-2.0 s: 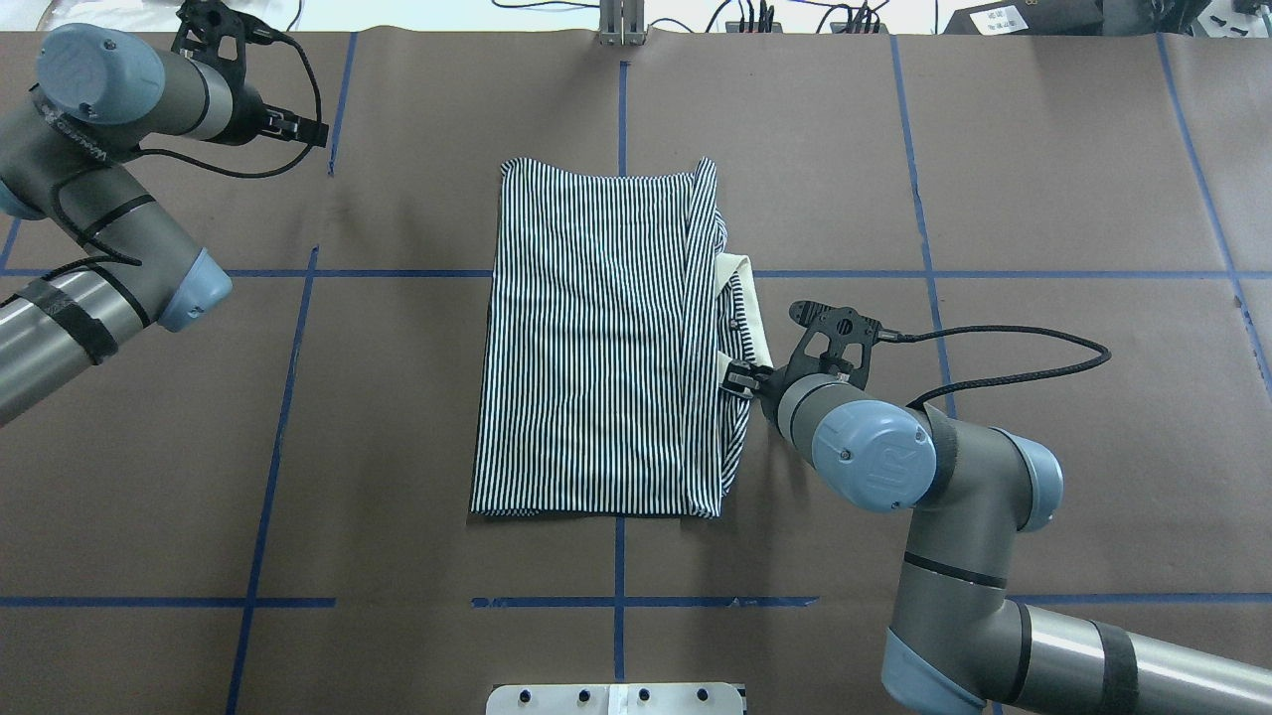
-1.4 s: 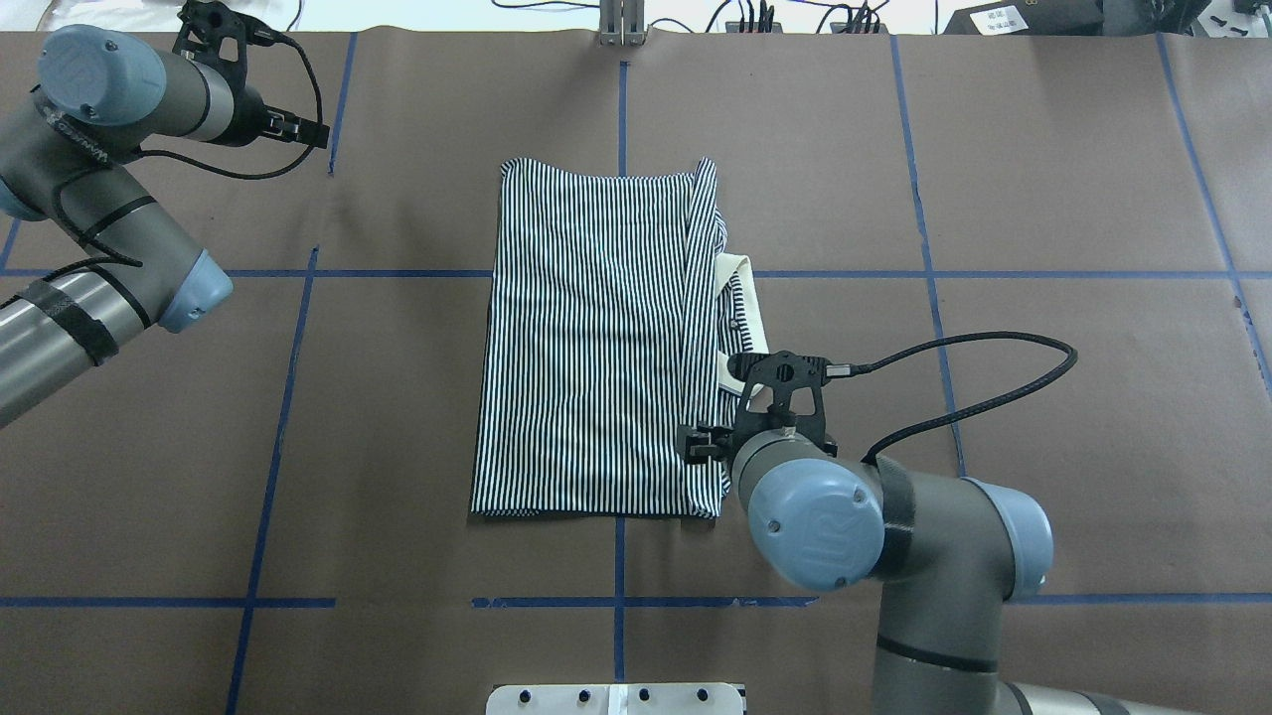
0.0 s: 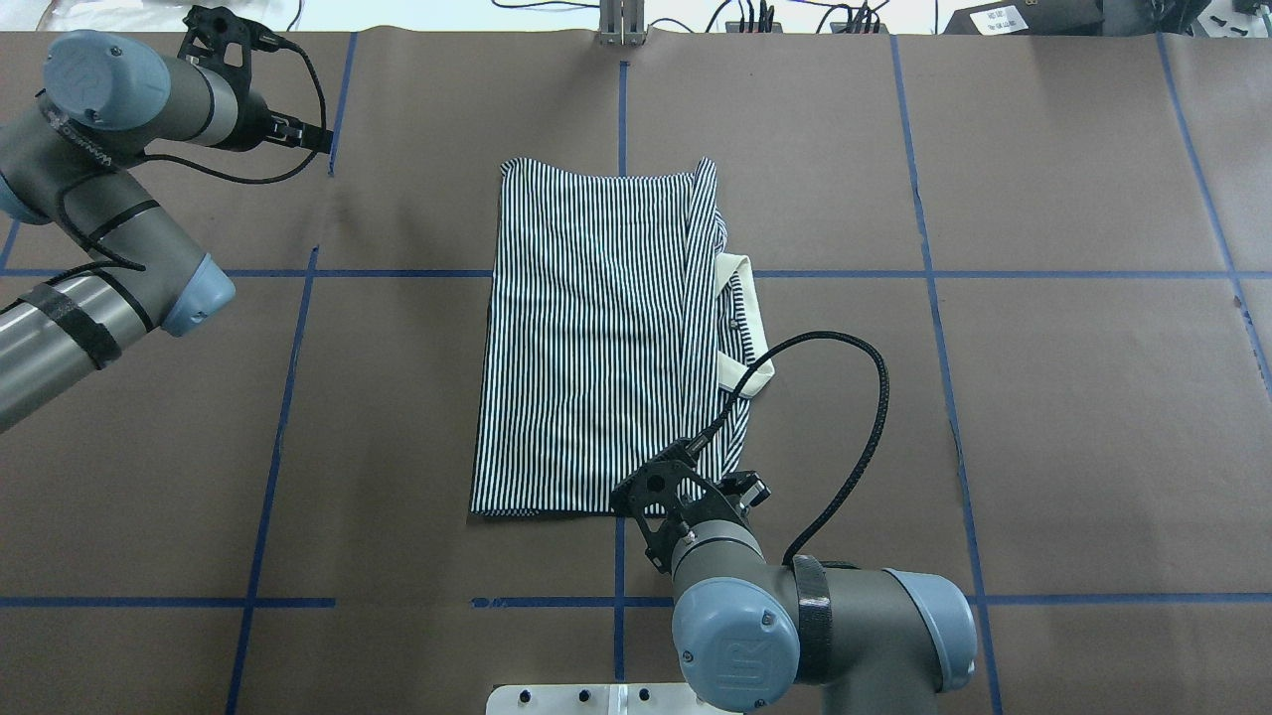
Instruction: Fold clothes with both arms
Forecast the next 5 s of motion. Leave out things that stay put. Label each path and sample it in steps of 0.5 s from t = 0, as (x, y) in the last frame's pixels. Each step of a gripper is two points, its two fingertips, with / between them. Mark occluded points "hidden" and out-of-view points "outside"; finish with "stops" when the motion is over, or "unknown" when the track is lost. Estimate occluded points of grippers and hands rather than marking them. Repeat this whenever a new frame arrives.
robot's right gripper: (689, 500)/(708, 485) (683, 501)/(702, 486) (687, 500)/(702, 488) (700, 482)/(700, 482) (764, 477)/(764, 477) (791, 499)/(792, 499) (755, 499)/(810, 479) (710, 441)/(775, 421) (727, 436)/(750, 429) (721, 442)/(745, 435) (730, 440)/(730, 440)

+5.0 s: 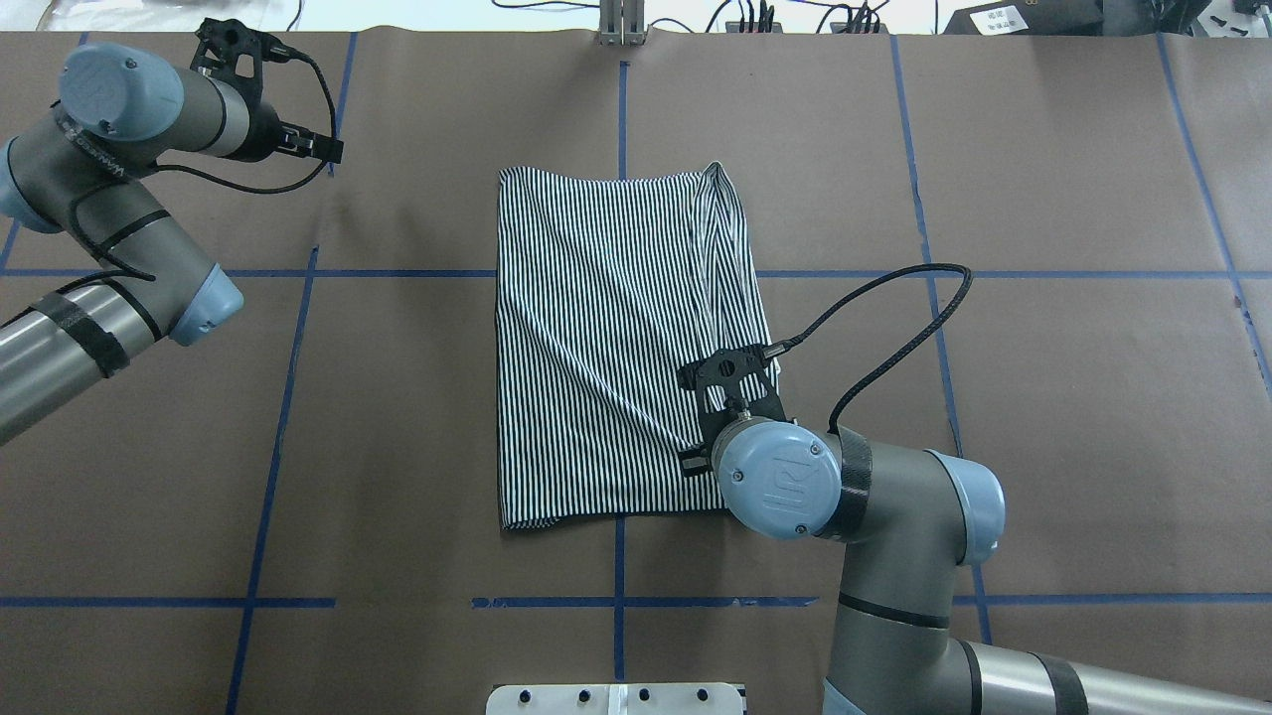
robot's left gripper: (273, 135)/(337, 152) (273, 135)/(338, 153) (274, 135)/(338, 153) (287, 138)/(351, 153) (350, 208)/(412, 208) (448, 381)/(515, 365) (495, 493)/(555, 463) (507, 515)/(547, 493) (504, 518)/(545, 498) (506, 523)/(546, 503) (521, 516)/(534, 510)
robot's right gripper: (730, 439)/(730, 439) (761, 437)/(761, 437) (795, 447)/(796, 446) (758, 430)/(809, 418) (760, 414)/(831, 410) (766, 408)/(835, 411) stops

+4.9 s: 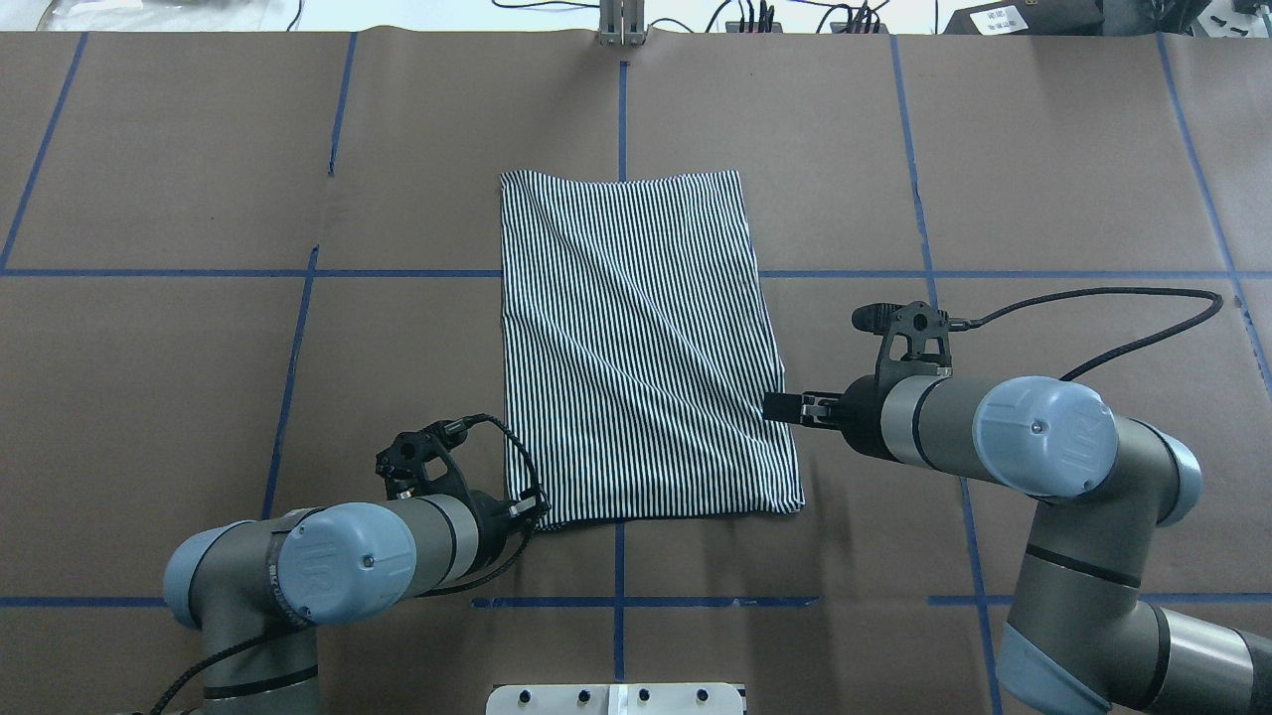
striped shirt: (640, 353) (640, 353) (640, 353) (640, 353) (640, 353) (640, 353) (640, 355) (640, 357) (619, 385) (607, 408) (602, 409)
robot's left gripper: (517, 518)/(538, 508) (528, 514)/(529, 513) (528, 513)/(530, 512) (530, 514)/(532, 513) (531, 514)/(533, 513) (531, 514)/(533, 513) (532, 514)/(534, 513) (534, 514)/(536, 513) (524, 536)/(527, 536) (494, 561)/(497, 560) (479, 488)/(481, 487)
robot's right gripper: (767, 404)/(835, 408) (758, 401)/(824, 416) (704, 431)/(757, 458) (718, 467)/(767, 494) (721, 477)/(770, 503) (724, 483)/(769, 507) (729, 485)/(760, 502) (731, 483)/(732, 484) (730, 467)/(732, 469) (738, 475)/(740, 476) (678, 404)/(680, 405)

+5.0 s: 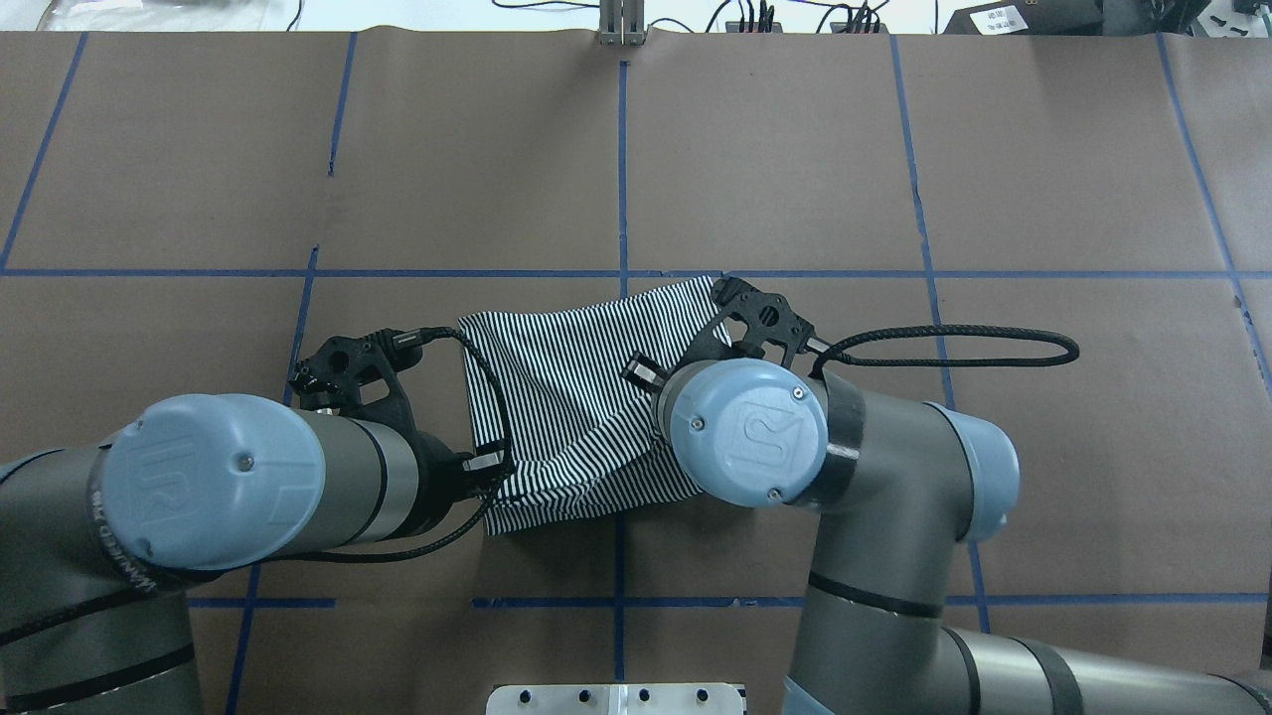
robot's left gripper: (478, 483)/(481, 482) (470, 402)/(473, 402) (468, 363)/(471, 362) (469, 354)/(471, 353) (445, 341)/(485, 334) (408, 314)/(483, 307) stops
robot's right gripper: (676, 396)/(678, 398) (666, 335)/(667, 337) (668, 335)/(669, 337) (671, 337)/(673, 338) (643, 327)/(677, 342) (613, 323)/(686, 346) (632, 367)/(710, 372) (639, 410)/(715, 406) (638, 406)/(712, 399) (633, 378)/(704, 373) (630, 318)/(698, 313)

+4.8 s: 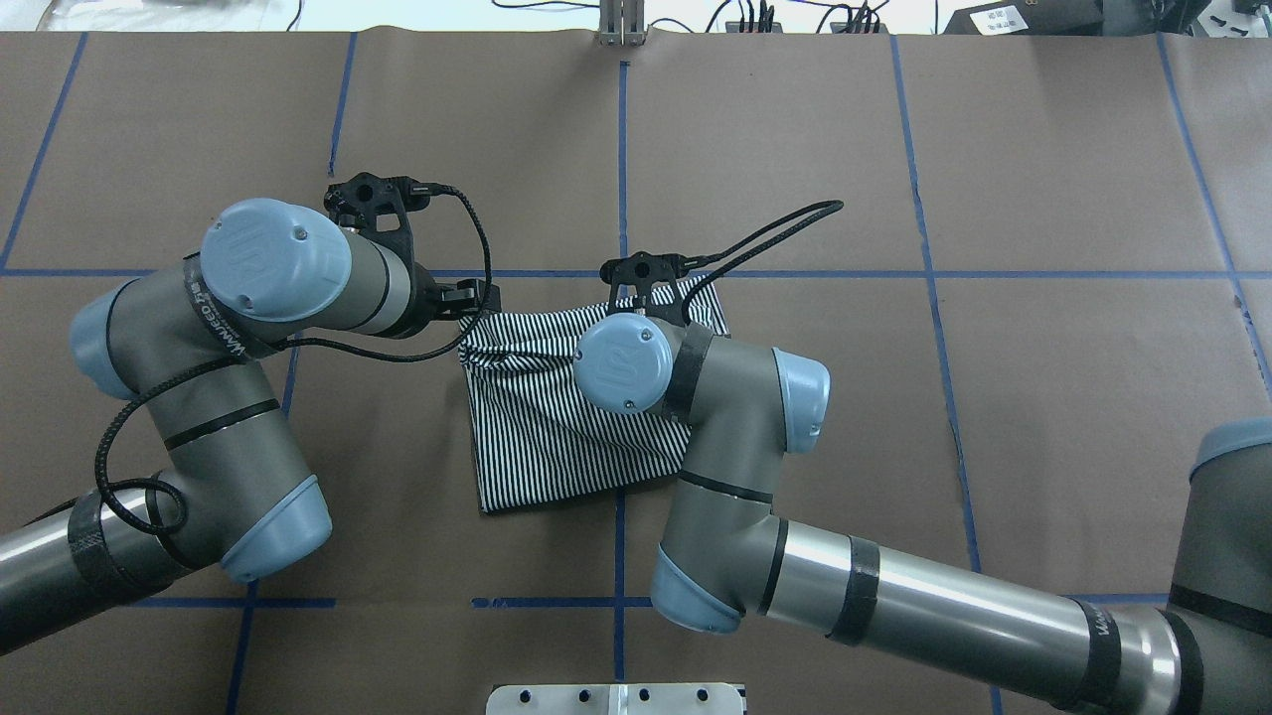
robot's left gripper: (409, 315)/(485, 308) (409, 315)/(485, 308) (421, 339)/(496, 331) (445, 400)/(518, 392) (434, 382)/(505, 374) (402, 288)/(471, 283) (376, 237)/(446, 240) stops
robot's right gripper: (634, 353)/(703, 347) (627, 273)/(696, 271) (638, 215)/(709, 216) (646, 213)/(718, 214) (653, 216)/(725, 217) (660, 221)/(732, 222) (636, 254)/(708, 257) (648, 288)/(706, 290) (657, 298)/(705, 300) (664, 306)/(700, 308) (684, 299)/(685, 299)

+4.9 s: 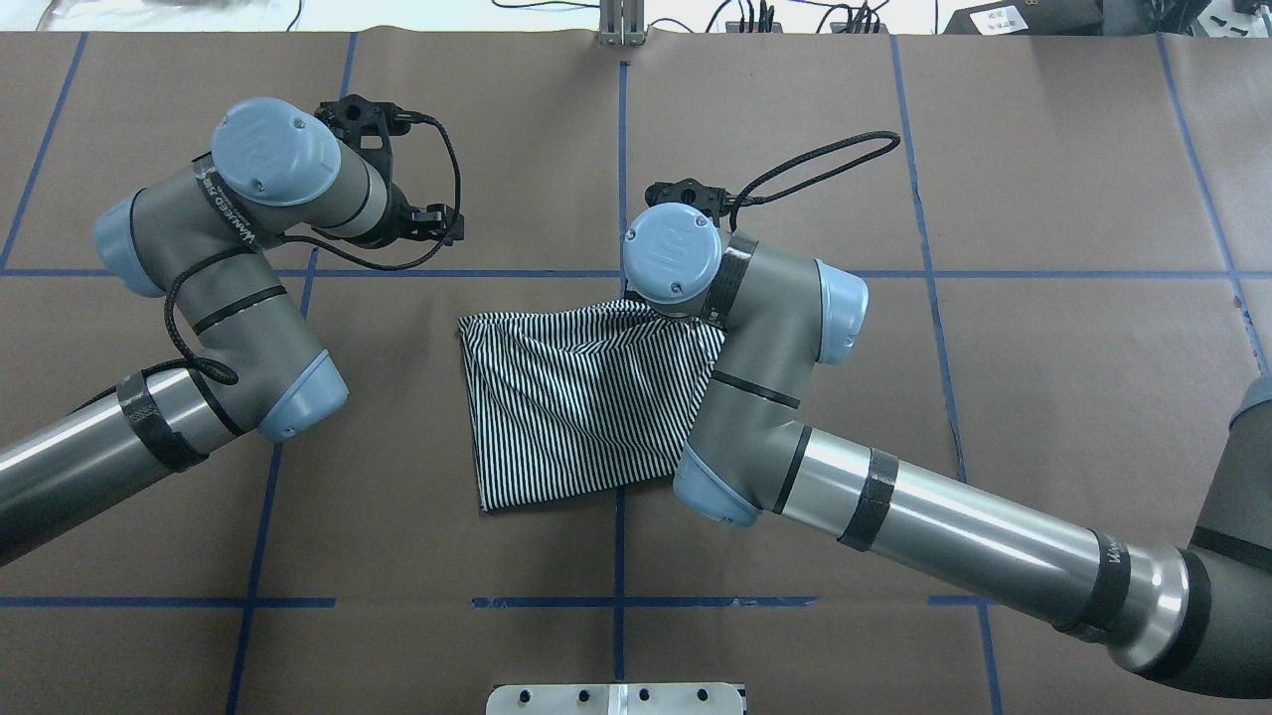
striped shirt: (604, 397) (627, 373) (650, 349) (658, 342) stops
robot's left gripper: (379, 236)/(449, 238) (380, 239)/(451, 239) (380, 239)/(451, 239) (384, 238)/(455, 238) (382, 242)/(454, 243) (268, 234)/(349, 251) outside/(50, 209) outside outside outside outside
robot's right gripper: (680, 302)/(686, 303) (701, 279)/(703, 279) (732, 255)/(734, 256) (713, 243)/(747, 246) (723, 205)/(795, 205) (895, 205)/(970, 191) (1162, 226)/(1236, 200) outside outside outside outside

